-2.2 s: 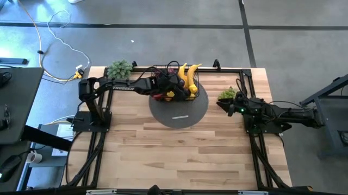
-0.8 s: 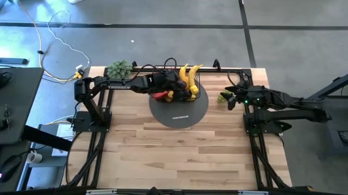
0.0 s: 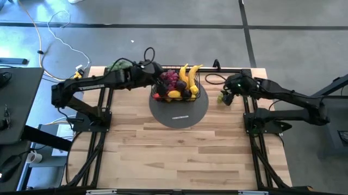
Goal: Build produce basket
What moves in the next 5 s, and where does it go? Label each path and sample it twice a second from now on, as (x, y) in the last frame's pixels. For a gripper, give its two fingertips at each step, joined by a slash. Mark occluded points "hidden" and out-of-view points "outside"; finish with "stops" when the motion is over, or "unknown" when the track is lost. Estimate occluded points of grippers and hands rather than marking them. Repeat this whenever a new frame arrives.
green grape bunch: (227, 96) (227, 96) (228, 96) (229, 97) (232, 101) (229, 102) (218, 95) (206, 88) (193, 81) (184, 79) (180, 81)
robot's left gripper: (165, 71)/(172, 80) (159, 69)/(165, 79) (158, 73)/(163, 83) (157, 74)/(162, 84) (157, 74)/(162, 84) (156, 72)/(161, 83) (155, 71)/(161, 81) (159, 77)/(163, 88) (167, 72)/(170, 82) (171, 71)/(173, 82) (173, 73)/(174, 84)
robot's right gripper: (221, 90)/(226, 83) (223, 96)/(225, 87) (225, 101)/(224, 93) (225, 101)/(224, 95) (228, 101)/(228, 100) (225, 99)/(226, 98) (216, 90)/(216, 90) (200, 81)/(200, 81) (188, 75)/(188, 75) (182, 74)/(182, 74) (176, 79)/(176, 79)

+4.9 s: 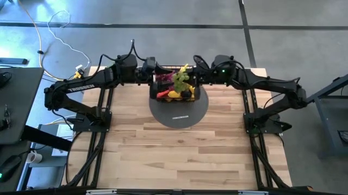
green grape bunch: (181, 81) (176, 80) (174, 79) (171, 74) (167, 69) (164, 69) (162, 71) (162, 75) stops
robot's left gripper: (172, 72)/(174, 83) (175, 76)/(176, 87) (177, 79)/(177, 85) (177, 80)/(177, 83) (169, 71)/(170, 73) (160, 71)/(161, 72) (159, 75)/(160, 76) (159, 79)/(161, 80) (159, 81)/(162, 82) (157, 79)/(162, 81) (159, 77)/(163, 80)
robot's right gripper: (178, 77)/(178, 77) (173, 77)/(173, 77) (171, 78)/(171, 78) (171, 77)/(172, 71) (174, 69)/(178, 61) (181, 61)/(185, 53) (181, 64)/(185, 57) (181, 66)/(185, 59) stops

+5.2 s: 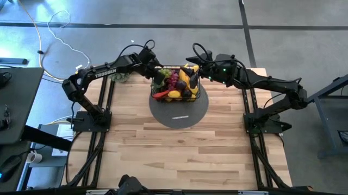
robot's left gripper: (158, 77)/(162, 79) (159, 77)/(163, 79) (154, 70)/(159, 73) (142, 68)/(147, 73) (140, 82)/(143, 87) (135, 87)/(137, 92) (131, 91)/(133, 95) (135, 95)/(136, 99) stops
robot's right gripper: (181, 67)/(186, 60) (182, 68)/(187, 61) (194, 68)/(198, 60) (207, 69)/(211, 60) (213, 71)/(217, 64) (216, 75)/(219, 70) (219, 80)/(221, 76) (221, 87)/(223, 82) (216, 99)/(217, 94) (217, 107)/(216, 102) (217, 111)/(216, 106)

